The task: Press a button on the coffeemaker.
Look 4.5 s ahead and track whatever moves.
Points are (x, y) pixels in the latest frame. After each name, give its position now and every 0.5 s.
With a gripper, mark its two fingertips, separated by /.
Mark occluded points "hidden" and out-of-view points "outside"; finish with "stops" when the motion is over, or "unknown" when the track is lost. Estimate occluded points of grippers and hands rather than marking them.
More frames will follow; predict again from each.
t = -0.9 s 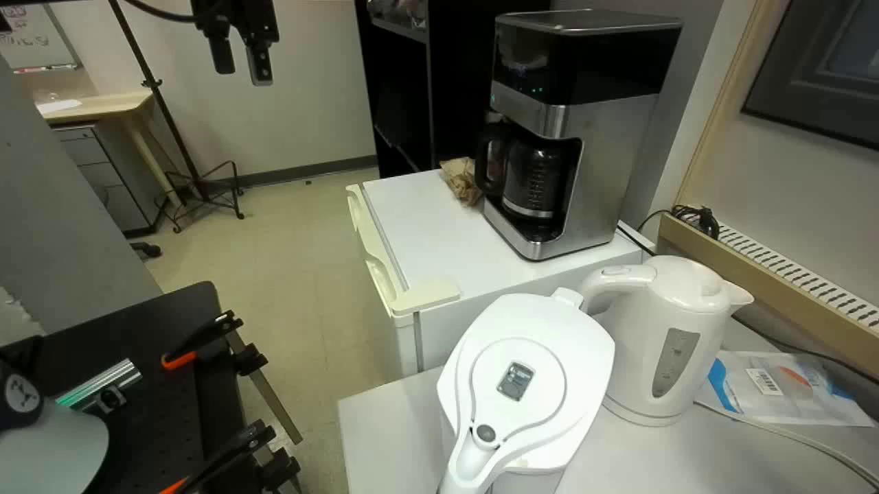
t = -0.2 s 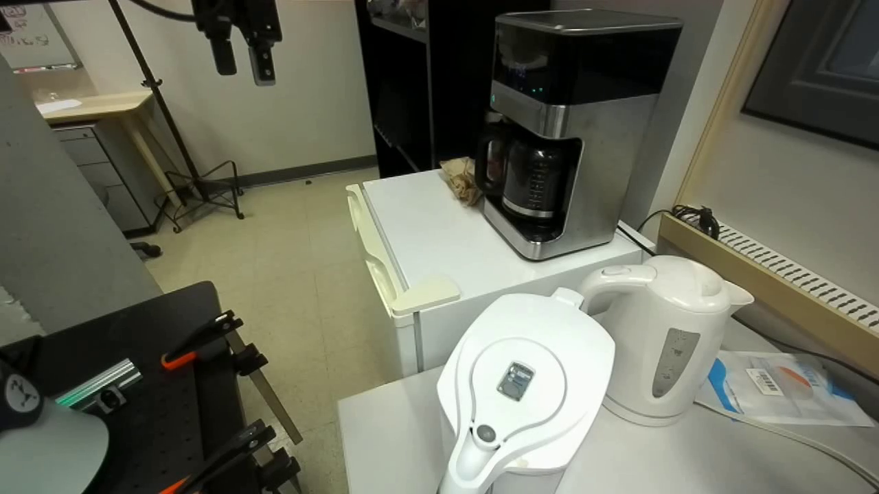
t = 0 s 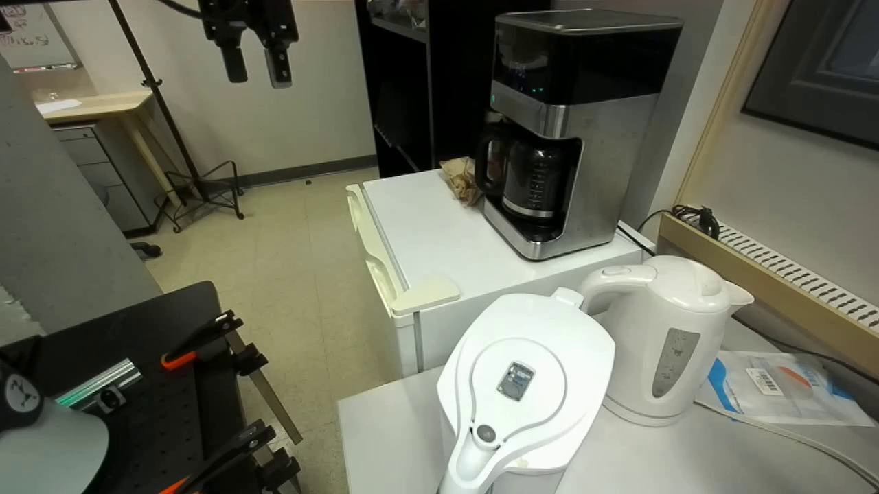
black robot gripper: (238, 80)/(282, 85) (333, 96)/(381, 77) (419, 96)/(435, 85) (450, 100)/(462, 92) (481, 104)/(488, 99) (502, 106)/(507, 102) (516, 107)/(522, 103) (506, 104)/(512, 99) (480, 98)/(486, 93) (454, 93)/(460, 88)

